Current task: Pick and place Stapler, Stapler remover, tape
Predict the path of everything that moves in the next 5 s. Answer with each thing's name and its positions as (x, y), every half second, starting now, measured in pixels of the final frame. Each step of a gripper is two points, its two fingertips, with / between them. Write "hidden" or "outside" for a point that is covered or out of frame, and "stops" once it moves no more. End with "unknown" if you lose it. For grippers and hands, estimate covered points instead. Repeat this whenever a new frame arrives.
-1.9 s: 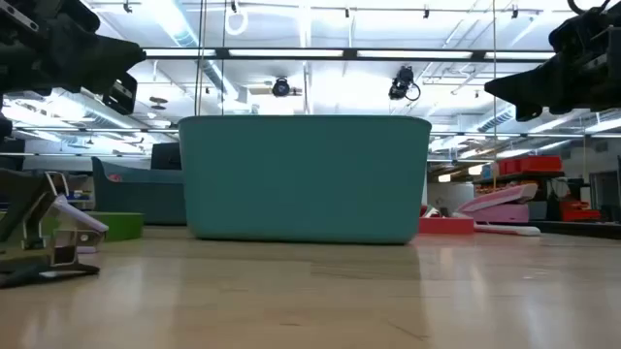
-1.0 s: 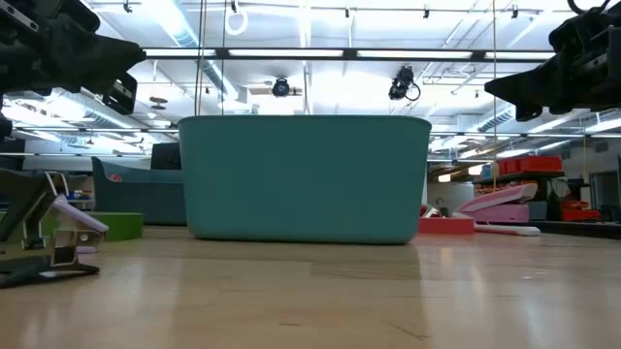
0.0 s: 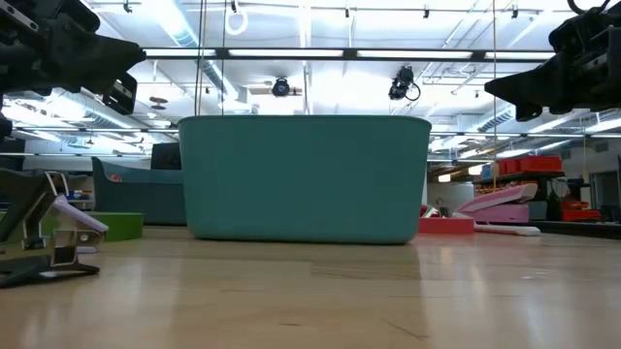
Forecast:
robot's left gripper: (140, 55)/(135, 51) (140, 55)/(135, 51) (140, 55)/(135, 51) (146, 56)/(142, 52) (144, 50)/(140, 45) outside outside outside (163, 70)/(159, 66) (132, 120)/(130, 118) (120, 128)/(118, 126)

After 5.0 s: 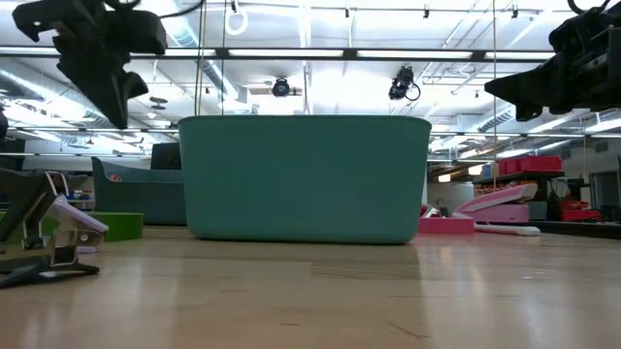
green tape roll: (78, 227) (78, 227) (78, 227) (78, 227) (78, 227) (78, 227) (78, 227) (78, 227) (74, 227) (95, 136) (144, 98)
robot's left gripper: (120, 128)/(118, 126) (114, 165)/(112, 164) (86, 186)/(81, 184) (70, 203)/(63, 201) (61, 218)/(58, 220) (76, 229)/(76, 235) (79, 231)/(77, 235) (80, 232)/(79, 234) (68, 229)/(66, 231) (70, 162)/(68, 160) (166, 97)/(171, 93)

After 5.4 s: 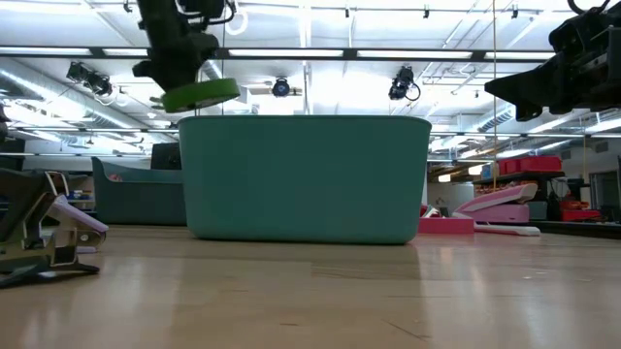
green tape roll: (200, 95) (213, 108) hidden (202, 160) hidden hidden (184, 165) hidden hidden hidden hidden
robot's left gripper: (186, 111)/(192, 109) (196, 125)/(203, 123) (187, 154)/(195, 154) (180, 164)/(189, 165) (189, 157)/(197, 158) (173, 146)/(180, 147) (160, 160)/(168, 162) (154, 169)/(165, 173) (151, 168)/(174, 175) (163, 151)/(183, 155) (172, 141)/(189, 142)

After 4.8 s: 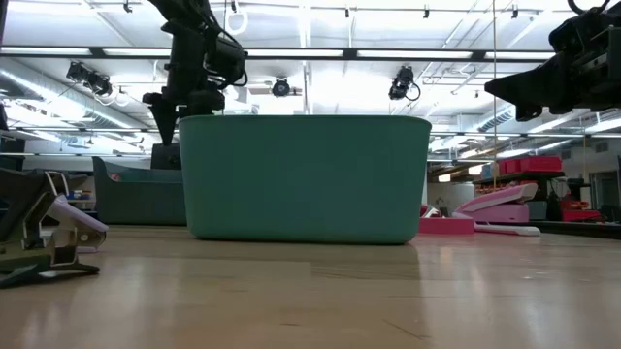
robot's left gripper: (168, 145)/(186, 147) (176, 141)/(190, 137) (161, 120)/(168, 110) (148, 100)/(136, 79) (146, 87)/(127, 57) (124, 93)/(107, 67) (105, 136)/(84, 125) (87, 153)/(60, 140) (69, 177)/(28, 171) (73, 182)/(41, 179) (63, 130)/(18, 122)

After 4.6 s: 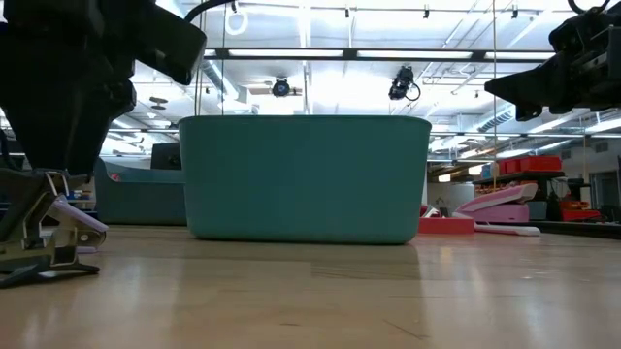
robot's left gripper: (75, 181)/(42, 179) (55, 119)/(2, 106) (69, 100)/(10, 83) (55, 171)/outside (64, 202)/(9, 183) (83, 221)/(45, 210) (76, 226)/(51, 220) (74, 225)/(56, 221) (80, 205)/(71, 200) (76, 195)/(75, 194) (66, 196)/(65, 196)

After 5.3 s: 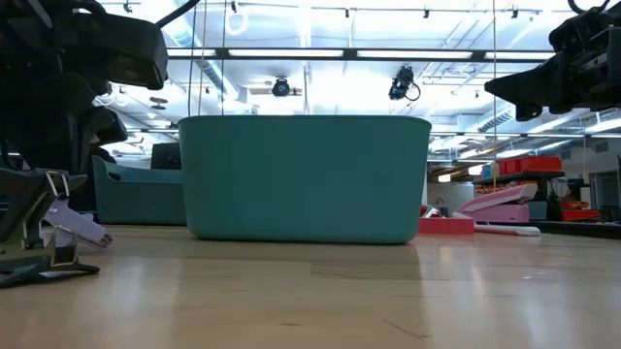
small purple stapler: (72, 225) (101, 147) (205, 72) (284, 84) (302, 101) (310, 104) hidden hidden hidden hidden hidden
robot's left gripper: (62, 198)/(61, 198) (78, 126)/(77, 126) (219, 22)/(219, 22) (282, 69)/(282, 69) (311, 87)/(311, 87) (305, 103)/(305, 103) (313, 145)/(313, 145) (318, 146)/(321, 144) (312, 143)/(326, 130) (300, 104)/(309, 87) (284, 66)/(283, 37)

